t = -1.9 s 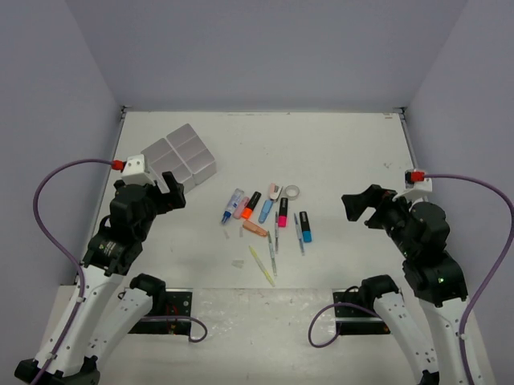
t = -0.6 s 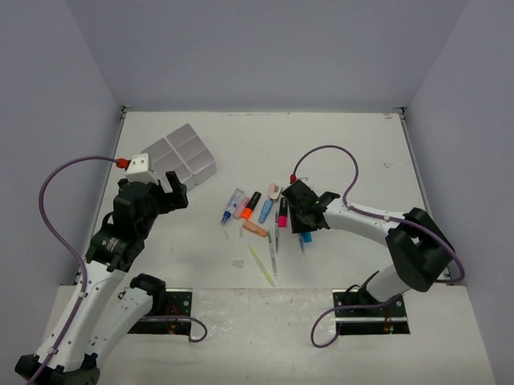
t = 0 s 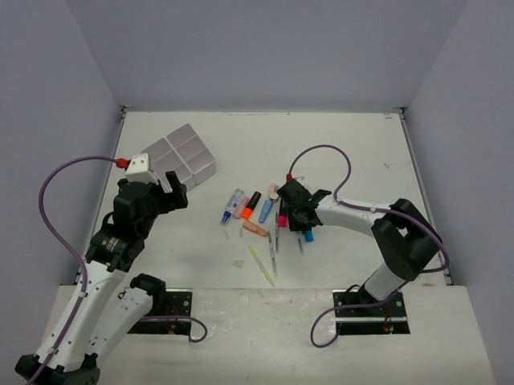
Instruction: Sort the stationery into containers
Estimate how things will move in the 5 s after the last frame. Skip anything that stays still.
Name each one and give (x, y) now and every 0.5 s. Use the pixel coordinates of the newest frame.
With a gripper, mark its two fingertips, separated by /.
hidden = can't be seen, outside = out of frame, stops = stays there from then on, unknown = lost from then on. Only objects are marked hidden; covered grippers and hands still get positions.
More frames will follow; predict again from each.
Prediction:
blue pen: (299, 234) (300, 219) (302, 217) (303, 219) (304, 220) (298, 225) (276, 240) (271, 234) (272, 226) (273, 223) (273, 219)
clear pen cap: (226, 234) (226, 234) hidden hidden hidden hidden (254, 183) (263, 187) (270, 191) stops
robot's left gripper: (154, 190)/(184, 186) (165, 201)/(193, 192) (211, 231)/(231, 224) (222, 230)/(231, 227) (220, 232)/(228, 229) (224, 233)/(224, 233) (248, 185)/(248, 185) (263, 180)/(263, 180) (269, 185)/(269, 185) (270, 188)/(270, 188) (271, 190)/(271, 190)
robot's right gripper: (295, 228)/(298, 227) (299, 216)/(299, 216) (302, 210)/(302, 210) (305, 216)/(305, 216) (303, 215)/(304, 215) (302, 217)/(302, 217) (274, 236)/(274, 236) (269, 228)/(270, 227) (271, 220)/(271, 220) (272, 219)/(272, 219) (272, 214)/(272, 214)

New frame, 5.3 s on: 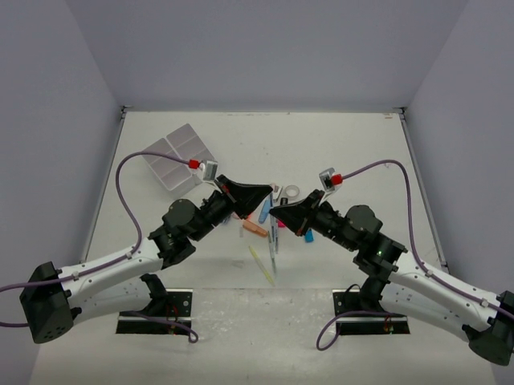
blue pen: (272, 217) (271, 212) (271, 212) (268, 213) (268, 214) (266, 209) (263, 200) (264, 200) (262, 197) (255, 185) (250, 176)
clear pen cap: (271, 192) (268, 186) (268, 187) (267, 184) hidden hidden hidden hidden hidden hidden (244, 158)
robot's left gripper: (271, 187)/(271, 187) (268, 187)/(270, 189) (273, 193)/(274, 193) (270, 187)/(274, 191) (267, 172)/(274, 179) (274, 178)/(275, 178) (262, 165)/(263, 165) (268, 167)/(268, 167) (272, 171)/(274, 173) (277, 183)/(278, 183) (211, 138)/(211, 138)
robot's right gripper: (272, 208)/(272, 208) (270, 205)/(270, 205) (269, 205)/(269, 205) (260, 211)/(260, 211) (259, 214)/(260, 213) (261, 213)/(261, 212) (253, 198)/(253, 197) (258, 199)/(259, 198) (261, 205)/(261, 204) (264, 196)/(264, 195) (270, 198)/(292, 178)

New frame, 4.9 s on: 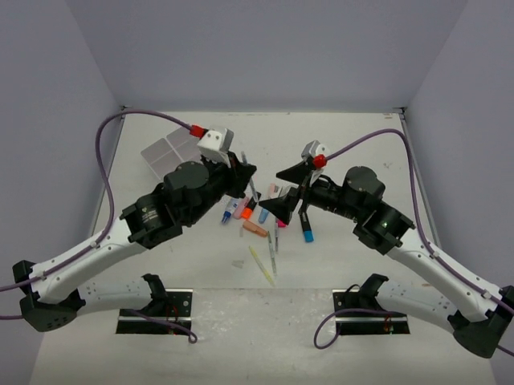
yellow pen: (262, 265) (262, 265) (262, 265) (262, 265) (262, 265) (262, 265) (262, 266) (261, 267) (284, 224) (296, 228) (297, 229)
robot's left gripper: (253, 165)/(254, 165) (138, 126)/(138, 125) (140, 129)/(140, 128) (142, 132)/(142, 131) (133, 144)/(153, 125) (142, 154)/(166, 138) (153, 192)/(181, 183) (155, 194)/(183, 186) (224, 210)/(240, 209) (238, 223)/(244, 223) (239, 226)/(244, 226)
robot's right gripper: (260, 201)/(276, 175) (280, 203)/(303, 189) (280, 201)/(303, 187) (279, 202)/(301, 188) (274, 203)/(297, 192) (271, 236)/(276, 235) (257, 257)/(266, 254) (258, 261)/(258, 261) (278, 223)/(278, 222) (295, 222)/(296, 222) (296, 223)/(296, 223)

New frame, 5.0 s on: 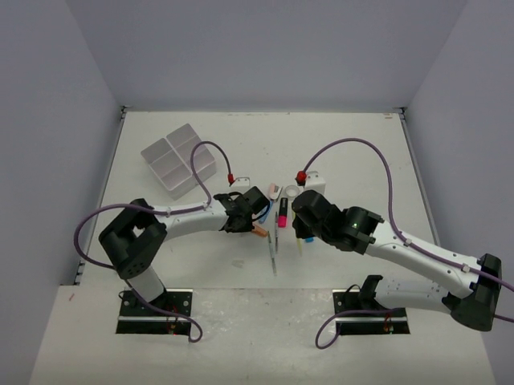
yellow pen: (297, 229) (294, 230) (273, 239) (254, 235) (252, 235) (253, 233) (255, 232) (256, 230) (258, 223) (257, 215) (256, 217)
clear pen cap: (241, 232) (241, 232) hidden (248, 197) (251, 197) (251, 197) (252, 197) (254, 199) (254, 198) (251, 189) (253, 192)
robot's left gripper: (239, 226)/(244, 226) (241, 227)/(241, 227) (243, 191)/(243, 191) (248, 189)/(248, 189) (250, 189)/(250, 189) (251, 190)/(251, 190) (251, 190)/(251, 190) (253, 191)/(253, 191) (254, 192)/(254, 192) (253, 192)/(257, 194) (259, 199)/(259, 199)
robot's right gripper: (296, 223)/(296, 223) (295, 223)/(295, 223) (269, 240)/(270, 240) (253, 227)/(253, 227) (251, 229)/(251, 229) (252, 227)/(252, 227) (254, 225)/(254, 225) (255, 224)/(255, 223) (256, 216)/(256, 215) (255, 208)/(255, 208) (245, 214)/(249, 208)

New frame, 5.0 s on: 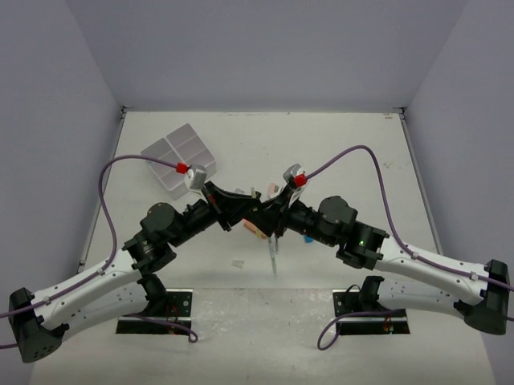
yellow pen: (256, 217) (255, 218) (255, 219) (257, 217) (259, 217) (261, 219) (261, 218) hidden hidden hidden (153, 160)
robot's left gripper: (259, 199)/(259, 199) (255, 189)/(263, 201) (256, 186)/(257, 187) (256, 188)/(256, 188) (253, 187)/(253, 187) (259, 189)/(265, 192) (262, 190)/(263, 190) (170, 126)/(171, 125) (131, 114)/(132, 113) (130, 136)/(145, 123) (121, 116)/(143, 93)
robot's right gripper: (245, 214)/(249, 208) (245, 214)/(245, 213) (245, 218)/(245, 216) (247, 213)/(247, 212) (248, 210)/(249, 209) (250, 215)/(250, 214) (245, 219)/(254, 201) (276, 212)/(299, 197) (279, 212)/(302, 197) (280, 211)/(303, 196) (275, 217)/(283, 216)

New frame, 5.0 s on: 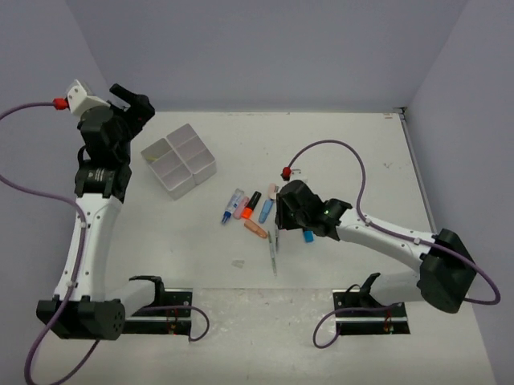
purple-grey pen: (276, 232) (276, 232) (276, 232) (278, 231) (288, 220) (302, 207) (306, 212) stops
robot's left gripper: (123, 119)/(145, 97) (155, 190)/(181, 180) (159, 192)/(186, 184) (163, 193)/(190, 186) (201, 218)/(228, 210) (229, 264)/(248, 254) (227, 263)/(234, 258) (231, 261)/(236, 257) (233, 261)/(238, 257) (233, 263)/(237, 260) (232, 264)/(237, 262)
robot's right gripper: (276, 220)/(284, 218) (277, 232)/(283, 232) (275, 230)/(279, 229) (277, 228)/(278, 228) (287, 203)/(288, 203) (304, 200)/(305, 200) (307, 204)/(308, 203) stops

